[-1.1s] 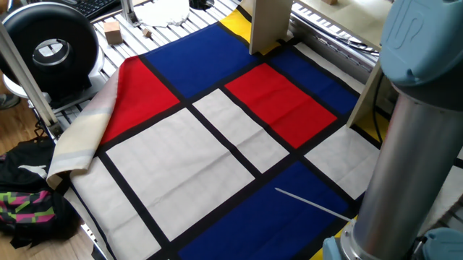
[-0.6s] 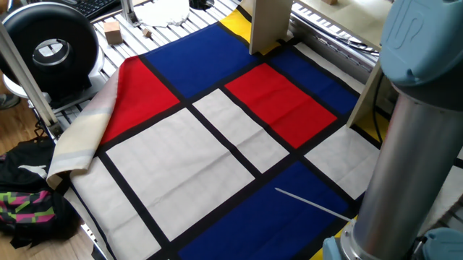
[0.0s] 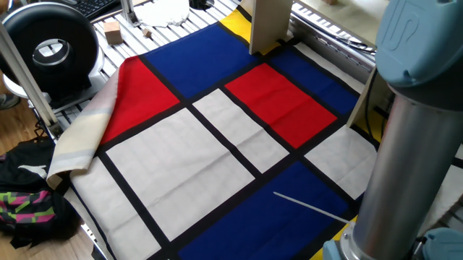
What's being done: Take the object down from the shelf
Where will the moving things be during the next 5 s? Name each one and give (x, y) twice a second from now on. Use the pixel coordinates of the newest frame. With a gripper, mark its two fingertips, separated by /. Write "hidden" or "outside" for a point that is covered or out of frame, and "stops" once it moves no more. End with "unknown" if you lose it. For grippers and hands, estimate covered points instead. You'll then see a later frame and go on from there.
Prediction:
small wooden cube: (330, 1) (332, 0) (333, 0) (333, 0) (333, 0) hidden hidden hidden (297, 21) stops

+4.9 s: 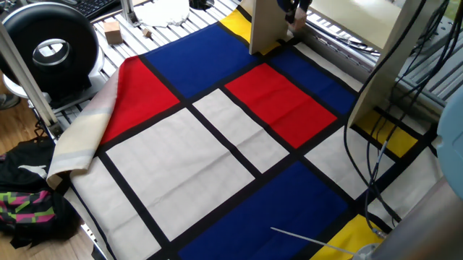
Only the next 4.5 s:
small wooden cube: (297, 21) (297, 21) (297, 21) (297, 21) (263, 40) (219, 64) (223, 65) (224, 66) (220, 72) (209, 84)
black two-finger gripper: (292, 22)/(302, 15) (292, 22)/(302, 15) (292, 22)/(302, 15) (292, 22)/(302, 15) (257, 42)/(268, 35) (213, 66)/(224, 59) (217, 68)/(228, 60) (218, 69)/(229, 61) (219, 69)/(231, 61) (221, 69)/(237, 60)

